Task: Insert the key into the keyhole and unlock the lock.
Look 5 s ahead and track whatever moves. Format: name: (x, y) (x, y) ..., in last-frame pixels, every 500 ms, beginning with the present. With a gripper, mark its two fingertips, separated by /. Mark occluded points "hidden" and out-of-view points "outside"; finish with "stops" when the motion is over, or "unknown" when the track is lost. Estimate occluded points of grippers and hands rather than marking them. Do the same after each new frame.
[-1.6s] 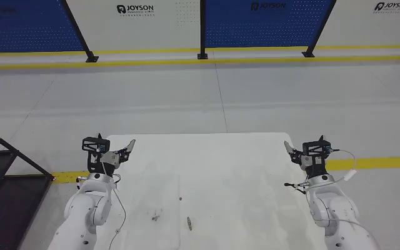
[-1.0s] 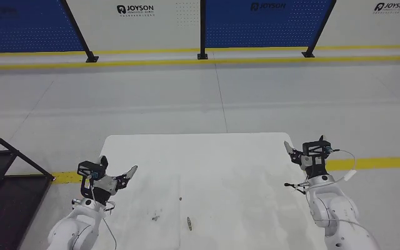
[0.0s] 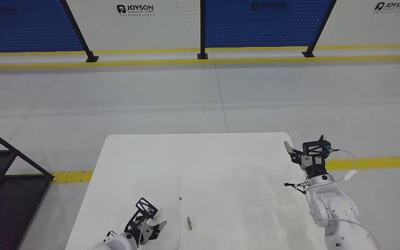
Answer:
small silver key: (156, 217) (156, 217) (156, 217) (156, 217) (153, 212) (142, 208) (128, 213) stops
robot's left gripper: (150, 209)/(169, 225) (154, 211)/(163, 217) (155, 211)/(163, 217) (158, 213)/(160, 214) (156, 209)/(156, 209) (137, 206)/(137, 207) (127, 208)/(127, 208) stops
robot's right gripper: (282, 142)/(322, 137) (282, 142)/(322, 137) (282, 142)/(322, 137) (282, 142)/(322, 137) (282, 142)/(322, 137) (282, 142)/(322, 137) (238, 190)/(270, 169) (197, 235)/(219, 202) (182, 244)/(202, 211) (184, 231)/(193, 217) (186, 220)/(186, 219)

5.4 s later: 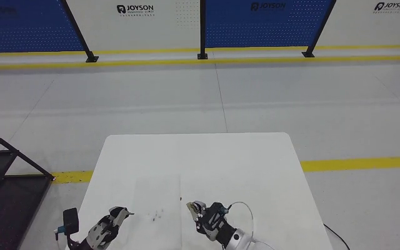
small silver key: (128, 213) (129, 212) (134, 209) (136, 206) (139, 203) (143, 199) (151, 195) (158, 194) (161, 193) (159, 191) (155, 187)
brass padlock: (194, 208) (202, 203) (203, 196) (198, 194) (193, 192) (188, 190) (179, 191) (177, 191) (176, 191) (176, 190) (181, 187)
robot's left gripper: (127, 208)/(127, 208) (127, 208)/(127, 208) (133, 204)/(133, 204) (134, 195)/(134, 195) (134, 195)/(134, 195) (136, 190)/(135, 190) (145, 186)/(144, 186) (153, 187)/(153, 187) (155, 186)/(155, 186) (153, 183)/(153, 184) (146, 180)/(146, 180)
robot's right gripper: (190, 206)/(190, 205) (198, 202)/(199, 201) (198, 191)/(199, 191) (186, 190)/(186, 190) (186, 189)/(186, 189) (182, 189)/(182, 188) (175, 188)/(175, 188) (174, 187)/(175, 187) (173, 188)/(173, 187) (173, 186)/(173, 185) (179, 183)/(179, 182)

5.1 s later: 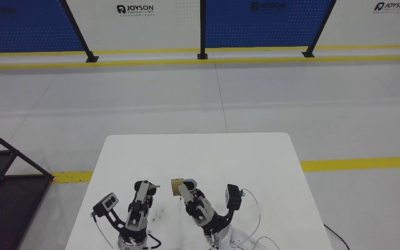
small silver key: (154, 186) (157, 186) (161, 186) (162, 186) (162, 185) (163, 185) (164, 185) stops
robot's left gripper: (146, 180)/(146, 180) (149, 180)/(149, 180) (154, 181)/(154, 181) (154, 181)/(153, 181) (153, 180)/(152, 180) (155, 180)/(155, 180) (159, 176)/(155, 185) (156, 174)/(152, 186) (157, 176)/(155, 182) (159, 178)/(157, 183) (159, 181)/(159, 182)

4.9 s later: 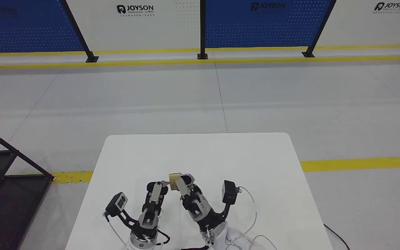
small silver key: (166, 183) (166, 185) (166, 187) (167, 189) (168, 190) (169, 191) (168, 193) (169, 194) (169, 193) (169, 192) (170, 190)
robot's left gripper: (159, 180)/(159, 182) (160, 183)/(160, 183) (161, 181)/(159, 189) (161, 184)/(161, 189) (162, 186)/(162, 186) (166, 188)/(167, 188) (163, 194)/(164, 194) (164, 195)/(165, 195) (165, 194)/(165, 194) (166, 192)/(166, 193) (151, 186)/(166, 204)

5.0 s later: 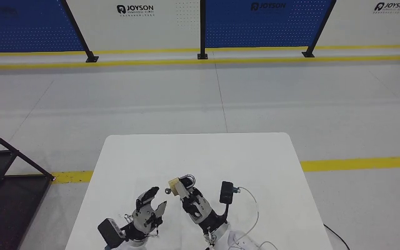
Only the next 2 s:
small silver key: (170, 190) (163, 201) (160, 211) (158, 219) (159, 218)
brass padlock: (179, 185) (169, 193) (164, 205) (161, 213) (165, 212)
robot's left gripper: (151, 186)/(166, 204) (145, 200)/(145, 237) (123, 187)/(116, 212) stops
robot's right gripper: (176, 181)/(176, 181) (165, 191)/(165, 191) (153, 219)/(154, 219) (148, 222)/(163, 213) (147, 223)/(172, 197)

